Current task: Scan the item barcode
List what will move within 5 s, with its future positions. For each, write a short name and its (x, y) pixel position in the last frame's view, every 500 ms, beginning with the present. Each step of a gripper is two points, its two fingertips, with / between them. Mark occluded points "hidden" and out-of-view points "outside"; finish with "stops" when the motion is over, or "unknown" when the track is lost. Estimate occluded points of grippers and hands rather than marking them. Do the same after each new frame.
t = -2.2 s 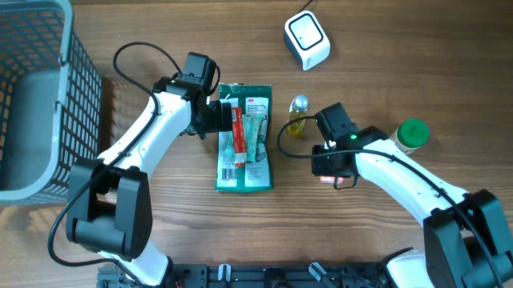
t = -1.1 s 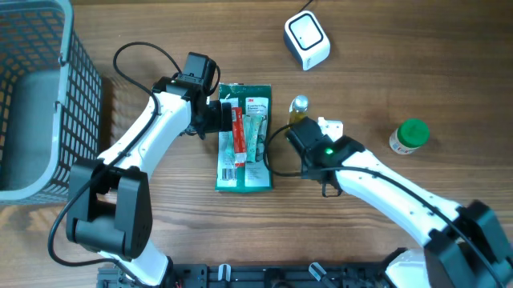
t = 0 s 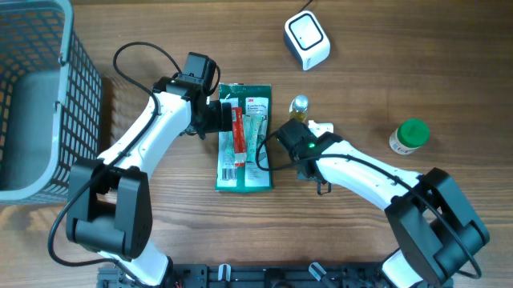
small red and white box: hidden (331, 165) (279, 150) (275, 170) (279, 170) stops
robot's right gripper: (319, 167)/(327, 167) (326, 156)/(327, 156) (279, 148)/(279, 148) (277, 168)/(277, 168) (280, 168)/(281, 168) (282, 169)/(283, 169) (282, 167)/(286, 169) (284, 165)/(290, 166) (282, 161)/(292, 163) (311, 145)/(335, 150) (312, 140)/(351, 147)

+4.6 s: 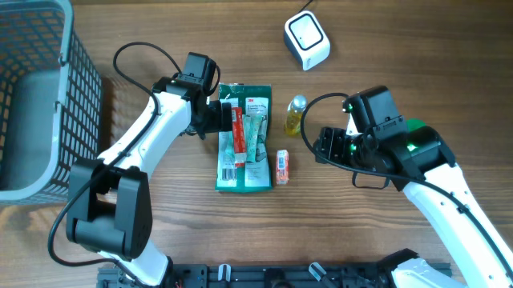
yellow bottle with silver cap: (297, 116) (297, 116) (297, 116) (297, 116) (297, 116) (298, 117) (304, 121) (312, 127) (320, 133) stops
robot's right gripper: (315, 146)/(345, 152) (311, 139)/(351, 147) (327, 107)/(373, 117) (291, 96)/(334, 104) (285, 99)/(321, 110) (288, 110)/(309, 117) (305, 107)/(322, 111) (314, 116)/(331, 118) (315, 128)/(332, 129) (306, 126)/(339, 125) (308, 122)/(350, 122)

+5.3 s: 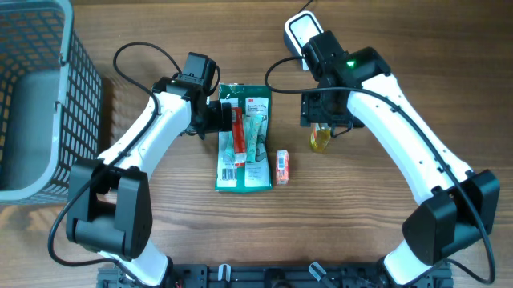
yellow bottle with silver cap: (321, 134) (320, 134) (320, 134) (320, 134) (321, 134) (321, 134) (321, 134) (312, 141) (304, 146) (301, 150) (298, 153)
robot's right gripper: (311, 119)/(345, 121) (310, 126)/(336, 127) (310, 125)/(333, 126) (314, 119)/(340, 121) (312, 122)/(335, 124) (314, 123)/(334, 125) (317, 126)/(332, 127) (336, 120)/(347, 123) (325, 135)/(327, 133) (326, 138)/(326, 138) (322, 141)/(322, 140)

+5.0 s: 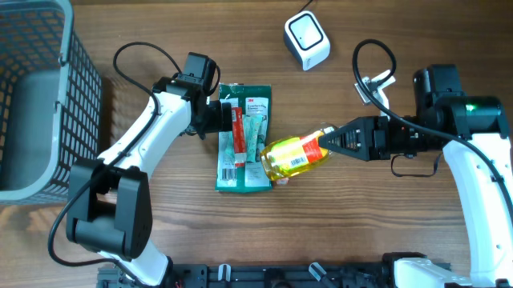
yellow bottle with silver cap: (298, 153) (298, 155) (292, 165) (293, 147) (338, 135) hidden (317, 21) (309, 24) (309, 25) (365, 56) (392, 87)
robot's right gripper: (322, 141)/(322, 140) (322, 141)/(322, 140) (309, 158)/(309, 157) (308, 135)/(315, 135) (342, 123)/(357, 126) (322, 36)/(339, 32) (299, 26)/(309, 18) (290, 30)/(299, 22) (291, 31)/(299, 22) (341, 30)/(359, 23) (395, 78)/(412, 81)

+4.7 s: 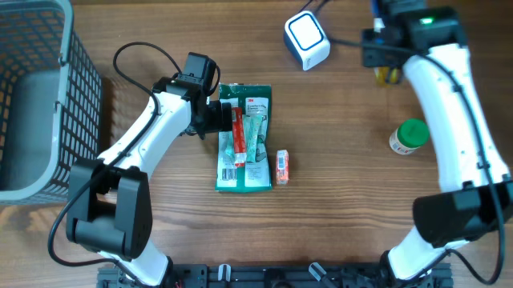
yellow bottle with silver cap: (387, 69) (394, 99) (400, 108) (434, 112) (435, 111) hidden hidden hidden (436, 110) stops
robot's right gripper: (377, 54)/(396, 52) (390, 85)/(405, 88) (399, 92)/(414, 96) (434, 98)/(448, 106) (431, 80)/(468, 101) (346, 85)/(383, 95) (288, 130)/(323, 139) (284, 143)/(318, 151) (279, 152)/(291, 154) (264, 159)/(272, 159) (259, 166)/(264, 165)

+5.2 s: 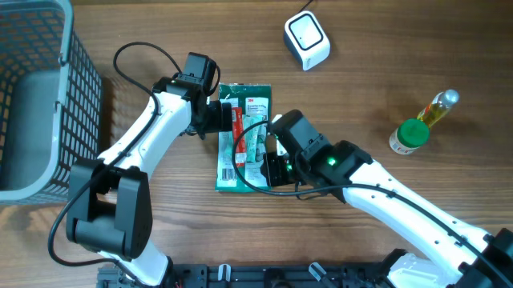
small red and white box: hidden hidden (282, 167) (282, 167) hidden hidden (307, 154) stops
robot's right gripper: (262, 170)/(267, 170) (259, 165)/(265, 164) (273, 160)/(291, 160) (276, 166)/(286, 166) (305, 151)/(310, 151) (311, 152)/(316, 152) (306, 152)/(312, 152) (304, 153)/(309, 153) (307, 152)/(313, 153) (303, 153)/(312, 153) (314, 147)/(322, 148)

